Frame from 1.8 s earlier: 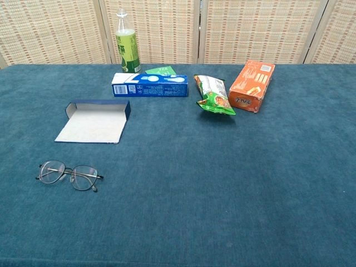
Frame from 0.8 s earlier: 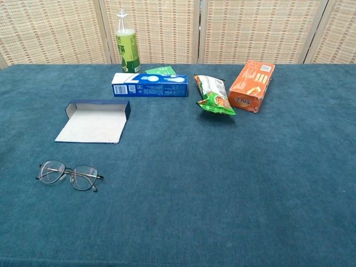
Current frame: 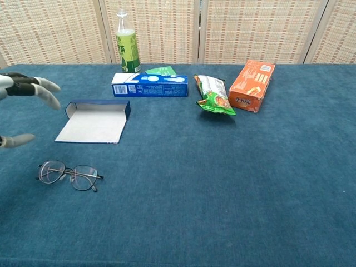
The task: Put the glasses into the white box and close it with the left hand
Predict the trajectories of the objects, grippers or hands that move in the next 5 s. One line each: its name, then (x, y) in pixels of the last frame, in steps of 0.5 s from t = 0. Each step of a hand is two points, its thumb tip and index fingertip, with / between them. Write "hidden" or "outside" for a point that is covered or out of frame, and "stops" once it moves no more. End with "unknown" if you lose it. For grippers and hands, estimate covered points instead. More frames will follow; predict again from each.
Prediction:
thin-framed glasses: (69, 175) (69, 175) (69, 175) (69, 175) (71, 172) (75, 162) (88, 127) (93, 120) (97, 114) (94, 113) (98, 113)
left robot hand: (33, 137)/(58, 108) (66, 168)/(85, 149) (68, 173)/(81, 158) (70, 177)/(76, 166) (71, 172)/(71, 166) (73, 160)/(72, 156) (86, 126)/(86, 122) (91, 118)/(92, 114) (94, 112)/(96, 108) (90, 111)/(92, 107) (91, 113)/(92, 105)

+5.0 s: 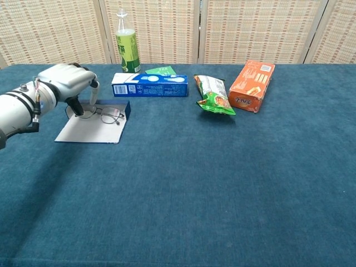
thin-framed glasses: (98, 113) (98, 113) (98, 113) (98, 112) (97, 111) (97, 111) (97, 111) (97, 111) (97, 111) (98, 110) (102, 107)
left robot hand: (91, 113)/(92, 105) (99, 114)/(113, 81) (105, 117)/(120, 80) (103, 113)/(114, 78) (100, 112)/(114, 73) (90, 125)/(108, 81) (80, 140)/(102, 93) (79, 142)/(100, 97) (78, 144)/(97, 100) (78, 142)/(96, 98) (76, 133)/(92, 90)

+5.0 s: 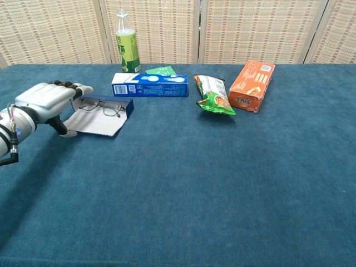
thin-framed glasses: (102, 107) (105, 104) (106, 103) (106, 103) (102, 108) (87, 119) (69, 131) (69, 131) hidden hidden hidden
blue glasses case with white lining: (98, 114) (102, 108) (103, 106) (103, 107) (100, 110) (83, 121) (65, 130) (66, 127) stops
left robot hand: (76, 133)/(92, 90) (84, 119)/(94, 88) (91, 111)/(93, 96) (92, 111)/(92, 104) (87, 115)/(86, 109) (67, 123)/(67, 117) (48, 127)/(49, 121) (53, 117)/(56, 109) (51, 114)/(63, 97) (51, 121)/(69, 91) (58, 131)/(75, 107)

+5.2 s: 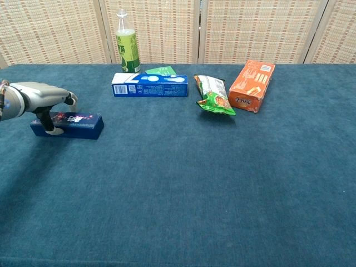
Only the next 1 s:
blue glasses case with white lining: (67, 125) (89, 116) (102, 125)
left robot hand: (63, 131)/(74, 112) (85, 123)/(95, 103) (95, 130)/(112, 90)

